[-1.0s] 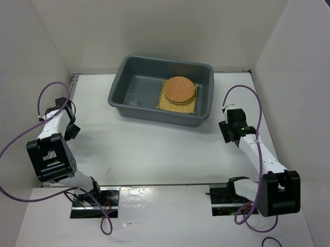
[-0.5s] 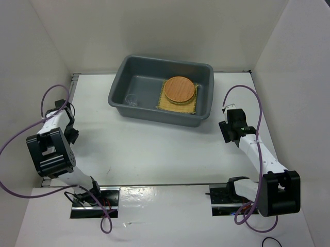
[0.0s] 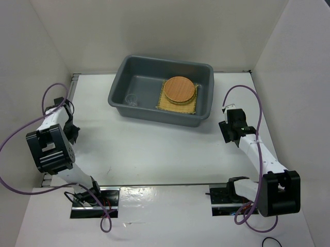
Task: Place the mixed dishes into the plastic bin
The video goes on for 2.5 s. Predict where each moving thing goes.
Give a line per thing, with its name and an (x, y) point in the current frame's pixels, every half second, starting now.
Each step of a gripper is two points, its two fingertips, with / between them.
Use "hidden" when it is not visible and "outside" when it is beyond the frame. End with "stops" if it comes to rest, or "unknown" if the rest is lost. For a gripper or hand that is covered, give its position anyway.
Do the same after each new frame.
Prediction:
clear plastic cup: hidden (88, 56) (126, 75) (135, 88) (136, 91) (137, 91)
robot's left gripper: (73, 143)/(73, 143) (85, 56)/(85, 56) (140, 71)/(140, 71) (139, 85)/(139, 85) (134, 89)/(147, 84) (109, 45)/(128, 36)

